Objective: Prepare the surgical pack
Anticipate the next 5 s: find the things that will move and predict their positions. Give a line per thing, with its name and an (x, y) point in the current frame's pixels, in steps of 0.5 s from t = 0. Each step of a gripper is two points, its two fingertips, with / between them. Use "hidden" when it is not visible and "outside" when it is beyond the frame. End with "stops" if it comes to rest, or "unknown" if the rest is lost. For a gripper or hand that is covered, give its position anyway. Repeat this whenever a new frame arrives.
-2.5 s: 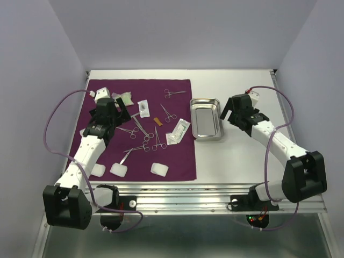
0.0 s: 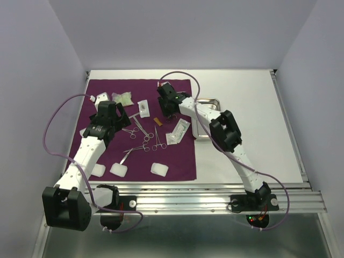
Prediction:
steel ring-handled forceps: (169, 114) (169, 114) (169, 114) (170, 114) (170, 113) (170, 113) (170, 114) (170, 113) (170, 111) (173, 108) (173, 108)
right gripper: (166, 117)/(172, 114) (166, 116)/(171, 114) (166, 115)/(170, 114) (166, 111)/(172, 110) (166, 113)/(172, 112) (166, 116)/(172, 114) (167, 117)/(172, 115) (168, 115)/(171, 114) (169, 112)/(172, 111) (171, 103)/(176, 102) (173, 100)/(179, 100)

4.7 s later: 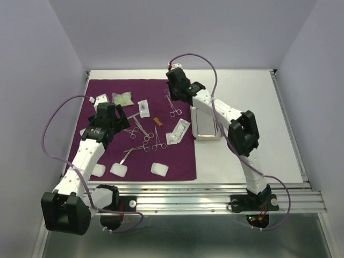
steel ring-handled forceps: (174, 107) (173, 108) (173, 109) (173, 109) (173, 109) (174, 109) (174, 107) (178, 104) (188, 108) (199, 120) (201, 124)
right gripper: (172, 100)/(178, 99) (173, 100)/(180, 100) (173, 103)/(180, 102) (172, 109)/(178, 108) (172, 112)/(176, 110) (172, 111)/(175, 110) (172, 109)/(176, 108) (177, 105)/(180, 105) (186, 109)/(189, 108) (197, 118)/(200, 117) (198, 116)/(203, 116)

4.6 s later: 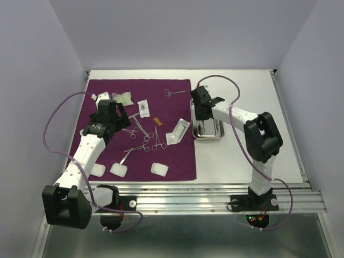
steel ring-handled forceps: (202, 123) (201, 124) (200, 126) (200, 126) (201, 126) (201, 127) (201, 127) stops
left gripper: (113, 105)/(121, 103) (114, 105)/(121, 103) (114, 105)/(122, 103) (114, 105)/(122, 103) (115, 105)/(122, 103) (115, 105)/(122, 103) (115, 104)/(122, 103) (115, 104)/(123, 103) (115, 104)/(123, 103) (117, 100)/(125, 99) (127, 91)/(135, 90)
right gripper: (200, 120)/(203, 120) (197, 115)/(203, 114) (195, 112)/(203, 112) (195, 118)/(204, 117) (196, 123)/(203, 122) (197, 124)/(203, 123) (198, 124)/(203, 124) (198, 125)/(205, 124) (194, 111)/(202, 111) (184, 96)/(192, 96) (174, 92)/(182, 94)

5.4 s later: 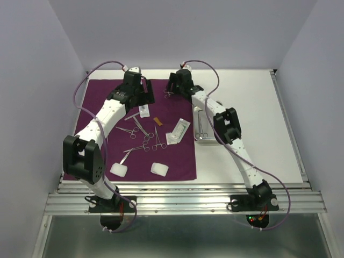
small curved steel clamp: (173, 94) (173, 95) (173, 97) (173, 99) (173, 101) (174, 103) (174, 103) (174, 102) (174, 101) (175, 102) (177, 103)
left gripper: (141, 82)/(149, 81) (147, 86)/(154, 85) (153, 90)/(160, 89) (160, 95)/(165, 93) (166, 99)/(170, 97) (172, 103)/(175, 101) (175, 104)/(178, 102) (174, 102)/(177, 101) (173, 100)/(176, 100) (171, 98)/(175, 98) (156, 90)/(162, 88)
right gripper: (167, 90)/(175, 94) (176, 93)/(184, 96) (185, 96)/(193, 99) (194, 98)/(202, 101) (203, 101)/(211, 104) (212, 104)/(220, 106) (216, 105)/(224, 108) (216, 105)/(224, 108) (216, 105)/(224, 108) (216, 105)/(224, 107) (194, 103)/(202, 104)

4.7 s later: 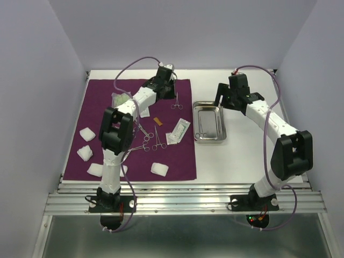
small curved steel clamp: (177, 103) (177, 103) (177, 103) (176, 104) (174, 104) (176, 103) (180, 101) (198, 116) (208, 127) (208, 133) (208, 134)
left gripper: (170, 98)/(175, 98) (146, 85)/(153, 81) (136, 85)/(143, 81) (126, 85)/(133, 82) (124, 85)/(131, 82) stops
right gripper: (216, 105)/(224, 108) (180, 101)/(188, 102) (176, 104)/(183, 104) (172, 107)/(179, 106) (172, 107)/(176, 107) (173, 106)/(177, 106) (178, 103)/(181, 103) (196, 116)/(199, 115) (205, 124)/(210, 124) (203, 127)/(210, 127) (189, 121)/(197, 121)

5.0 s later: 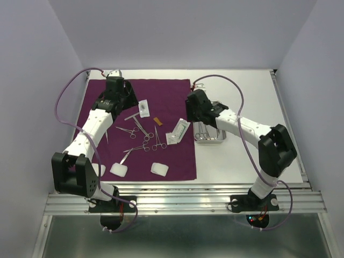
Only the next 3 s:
long steel needle holder: (158, 141) (158, 141) (158, 138) (158, 135) (158, 133) (178, 131) (198, 129)
left gripper: (123, 85)/(129, 82) (117, 87)/(124, 84) (114, 88)/(121, 85) (112, 89)/(118, 85) stops
right gripper: (189, 121)/(197, 121) (154, 138)/(161, 137) (154, 136)/(160, 135) (155, 135)/(160, 134) (155, 133)/(159, 132) (175, 130)/(179, 129) (195, 127)/(199, 126)

